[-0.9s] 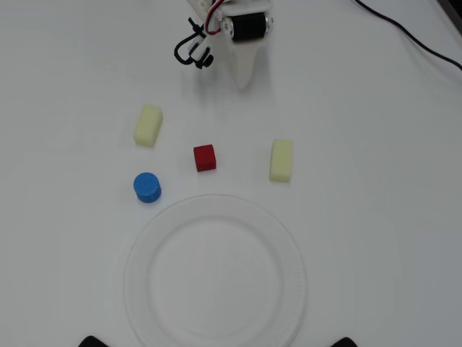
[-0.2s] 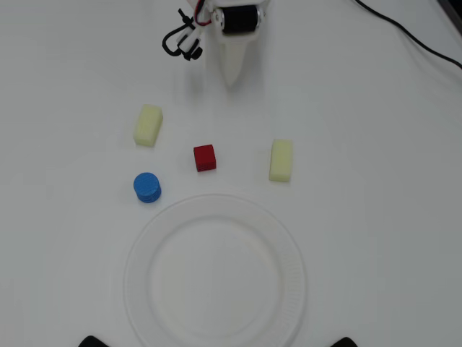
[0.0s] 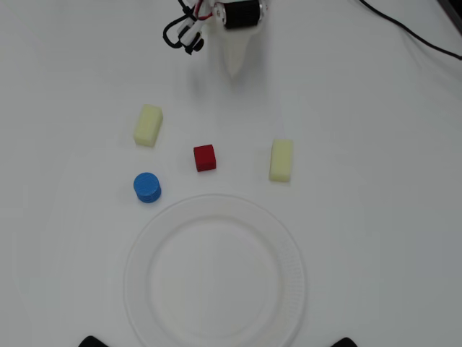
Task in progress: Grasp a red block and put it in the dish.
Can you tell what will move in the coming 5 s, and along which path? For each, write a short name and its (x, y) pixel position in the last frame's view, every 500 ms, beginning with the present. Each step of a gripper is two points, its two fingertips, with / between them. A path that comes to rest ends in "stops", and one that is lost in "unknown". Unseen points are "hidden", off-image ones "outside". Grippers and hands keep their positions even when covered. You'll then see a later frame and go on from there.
red block: (205, 158) (205, 158) (204, 156) (204, 155) (198, 173) (188, 201) (199, 236) (207, 231) (225, 233) stops
white robot gripper: (233, 77)/(231, 74) (227, 143)/(216, 118) (214, 162)/(208, 137) (201, 169)/(203, 148) (190, 190)/(194, 170) (178, 218)/(183, 199) (191, 254)/(194, 232) (199, 249)/(201, 227) (211, 257)/(202, 222) (219, 218)/(203, 179) (239, 121)/(213, 98)

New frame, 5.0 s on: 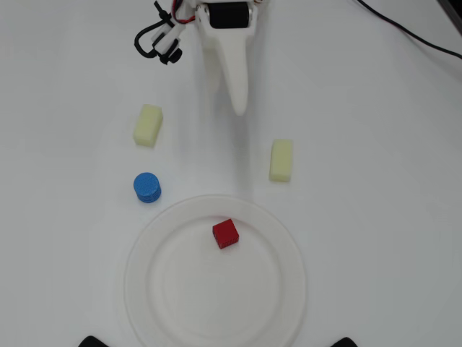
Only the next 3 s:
white robot gripper: (240, 114)/(214, 93) (246, 108)/(223, 91) (246, 110)/(229, 88) (234, 95)/(230, 87) (234, 91)/(232, 87) (239, 90)/(238, 87) (239, 91)/(238, 87)

